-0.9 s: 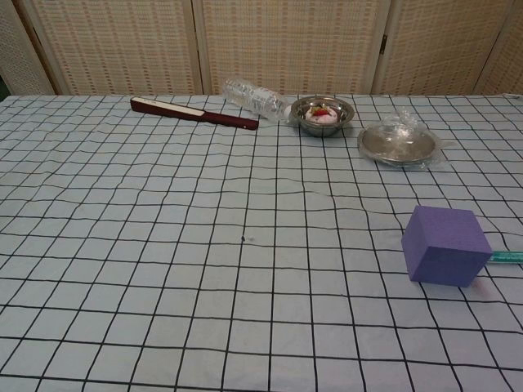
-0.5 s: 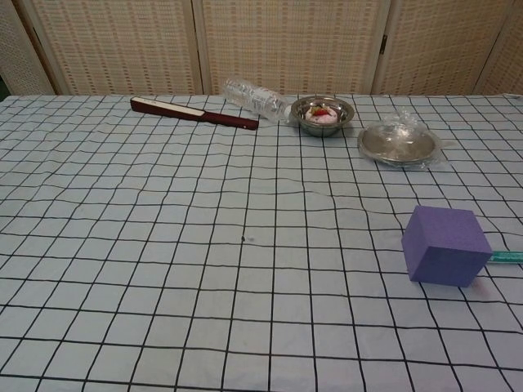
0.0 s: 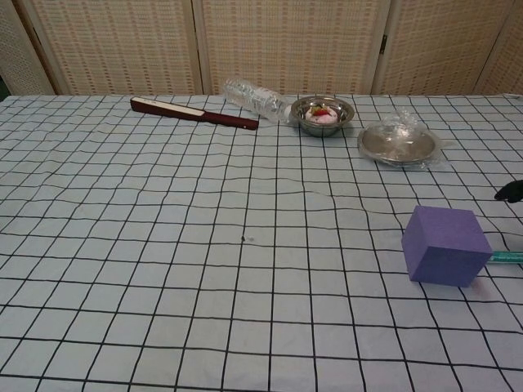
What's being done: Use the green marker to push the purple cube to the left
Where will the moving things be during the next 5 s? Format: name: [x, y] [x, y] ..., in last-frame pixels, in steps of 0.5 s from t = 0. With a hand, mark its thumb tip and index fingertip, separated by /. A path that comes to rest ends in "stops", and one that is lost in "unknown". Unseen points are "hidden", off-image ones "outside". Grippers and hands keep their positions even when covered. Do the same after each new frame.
purple cube: [445, 246] [445, 246] [446, 246] [446, 247] [446, 247] [446, 247] [443, 247] [403, 253] [368, 260] [353, 262] [320, 261]
green marker: [518, 257] [518, 257] [519, 263] [521, 276] [521, 280] [521, 248] [519, 240] [482, 242] [449, 243] [439, 250] [405, 253]
five-fingered robot hand: [521, 253]/[496, 198] [516, 274]/[489, 238] [519, 278]/[501, 255] [521, 286]/[513, 267] [521, 289]/[518, 271] outside [509, 249]/[499, 235] [465, 252]/[456, 240] [429, 256]/[420, 243] [422, 263]/[412, 249] [391, 266]/[381, 253]

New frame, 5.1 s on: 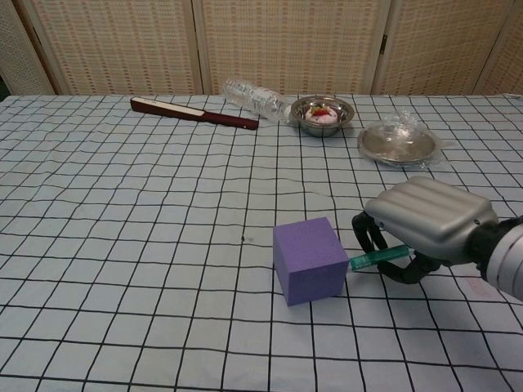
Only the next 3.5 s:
purple cube: [310, 261] [227, 254] [172, 239] [120, 237] [89, 239] stops
green marker: [394, 253] [309, 249] [243, 232] [190, 232] [160, 234] [257, 205] [461, 243] [462, 258]
five-fingered robot hand: [380, 266]/[370, 252] [298, 261]/[290, 248] [240, 241]/[234, 229] [187, 240]/[181, 227] [157, 243]/[152, 229] [252, 215]/[246, 201] [442, 252]/[434, 240] [500, 192]/[479, 155]

